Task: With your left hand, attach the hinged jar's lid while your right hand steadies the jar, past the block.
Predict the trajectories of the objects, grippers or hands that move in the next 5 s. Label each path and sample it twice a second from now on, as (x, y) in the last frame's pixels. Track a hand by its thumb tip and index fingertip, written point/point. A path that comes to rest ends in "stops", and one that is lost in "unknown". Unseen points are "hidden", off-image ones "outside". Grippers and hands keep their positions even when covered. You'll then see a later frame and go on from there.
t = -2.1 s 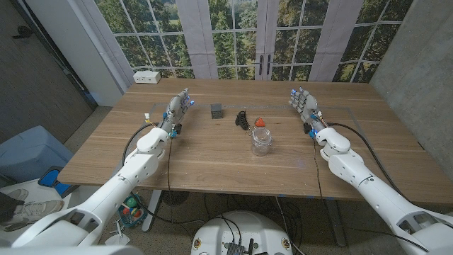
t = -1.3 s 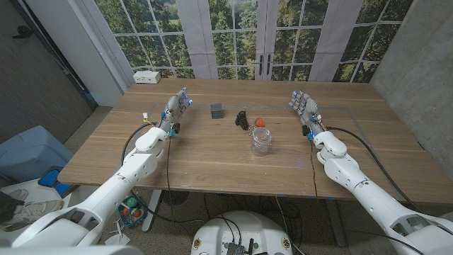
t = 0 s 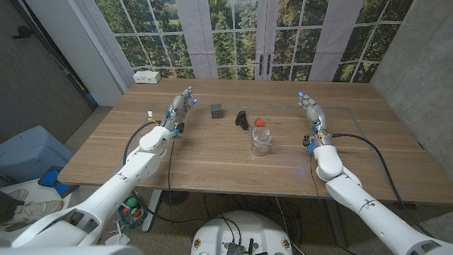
left robot hand: (190, 94)/(190, 87) (192, 94)/(193, 87) (193, 94)/(194, 87) (195, 93)/(196, 87) (197, 92)/(198, 86) (200, 92)/(201, 85) (203, 91)/(204, 84) (204, 91)/(206, 84) stops
right robot hand: (299, 101)/(300, 93) (302, 101)/(303, 94) (302, 103)/(304, 97) (302, 108)/(303, 100) (300, 113)/(302, 103) (297, 118)/(300, 107) (293, 124)/(296, 112) (287, 130)/(290, 117) (279, 135)/(282, 121) (272, 138)/(274, 124) (268, 143)/(268, 128)

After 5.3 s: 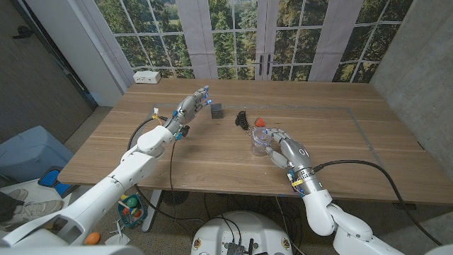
left robot hand: (204, 94)/(207, 86) (204, 95)/(207, 88) (206, 97)/(208, 89) (213, 103)/(212, 93) (221, 110)/(218, 97) (227, 120)/(226, 102) (233, 129)/(233, 106) (237, 136)/(239, 112) (239, 144)/(244, 119) (241, 149)/(248, 125) (243, 150)/(251, 128)
right robot hand: (266, 146)/(265, 131) (262, 148)/(261, 134) (261, 149)/(258, 135) stops

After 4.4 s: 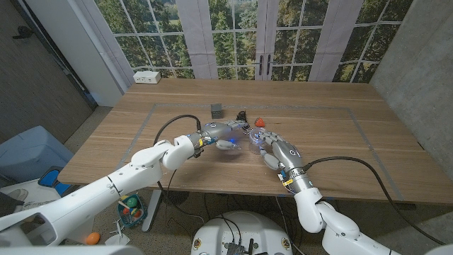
left robot hand: (241, 149)/(248, 124) (243, 150)/(250, 128) (245, 151)/(251, 129) (247, 151)/(253, 131) (251, 148)/(256, 129) (259, 144)/(261, 125) (265, 141)/(264, 121) (269, 139)/(267, 117) (273, 136)/(269, 112) (265, 113)/(255, 89) (259, 107)/(253, 90)
right robot hand: (260, 148)/(256, 135) (260, 148)/(257, 135) (260, 147)/(258, 134) (261, 145)/(260, 132) (262, 144)/(261, 130) (265, 141)/(264, 127) (267, 142)/(265, 126) (267, 144)/(264, 126) (267, 147)/(263, 127) (263, 147)/(261, 127) (261, 147)/(260, 127)

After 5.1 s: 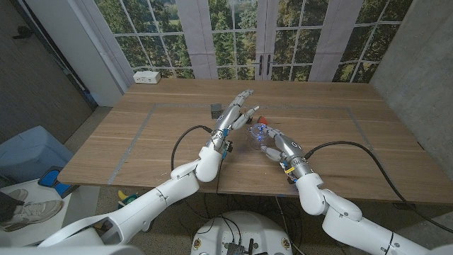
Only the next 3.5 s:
left robot hand: (258, 107)/(253, 91) (250, 102)/(246, 89) (243, 100)/(240, 87) (236, 97)/(234, 86) (227, 96)/(226, 87) (219, 97)/(218, 89) (213, 99)/(213, 91) (208, 101)/(208, 94)
right robot hand: (261, 147)/(260, 127) (260, 144)/(260, 127) (263, 138)/(260, 126) (263, 127)/(262, 120) (266, 120)/(266, 114) (271, 114)/(271, 108) (276, 113)/(276, 105) (281, 112)/(280, 102)

